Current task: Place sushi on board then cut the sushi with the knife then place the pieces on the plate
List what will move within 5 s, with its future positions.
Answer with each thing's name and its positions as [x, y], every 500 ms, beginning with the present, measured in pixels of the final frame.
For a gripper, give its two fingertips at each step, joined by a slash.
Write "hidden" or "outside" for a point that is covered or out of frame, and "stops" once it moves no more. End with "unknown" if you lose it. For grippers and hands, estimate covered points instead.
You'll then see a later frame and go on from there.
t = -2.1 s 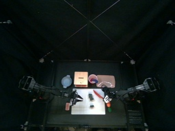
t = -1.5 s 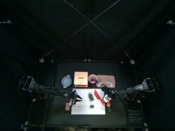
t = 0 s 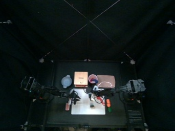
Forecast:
dark green sushi piece: [91, 95] [91, 95] [90, 95] [91, 95] [91, 95] [91, 94] [91, 94] hidden hidden hidden [101, 82]
right gripper: [89, 97]/[91, 94] [89, 97]/[91, 94] [89, 97]/[91, 94] [89, 96]/[91, 94] [90, 96]/[91, 94] [90, 95]/[91, 93] [90, 95]/[92, 92] [97, 92]/[98, 90] [100, 85]/[101, 83] [100, 84]/[102, 81] [100, 84]/[103, 81]

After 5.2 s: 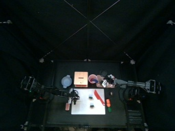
dark green sushi piece: [91, 97] [91, 97] [91, 97] [91, 97] [91, 98] hidden hidden hidden hidden hidden [108, 81]
right gripper: [100, 84]/[103, 81] [97, 96]/[98, 92] [91, 99]/[92, 95] [90, 99]/[91, 96] [90, 99]/[91, 96] [97, 96]/[98, 94] [102, 89]/[104, 87] [106, 83]/[108, 81] [105, 83]/[108, 81] [103, 89]/[105, 85] [98, 101]/[98, 97]

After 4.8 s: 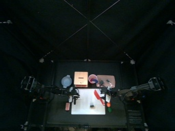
dark green sushi piece: [92, 106] [92, 106] [92, 106] hidden hidden hidden hidden hidden hidden [112, 85] [112, 85]
right gripper: [100, 98]/[101, 94] [94, 106]/[95, 102] [92, 108]/[92, 104] [92, 107]/[92, 105] [95, 102]/[95, 100] [104, 91]/[105, 89] [110, 86]/[112, 84] [110, 86]/[112, 84] [107, 88]/[109, 85] [103, 92]/[104, 88] [101, 95]/[102, 90]

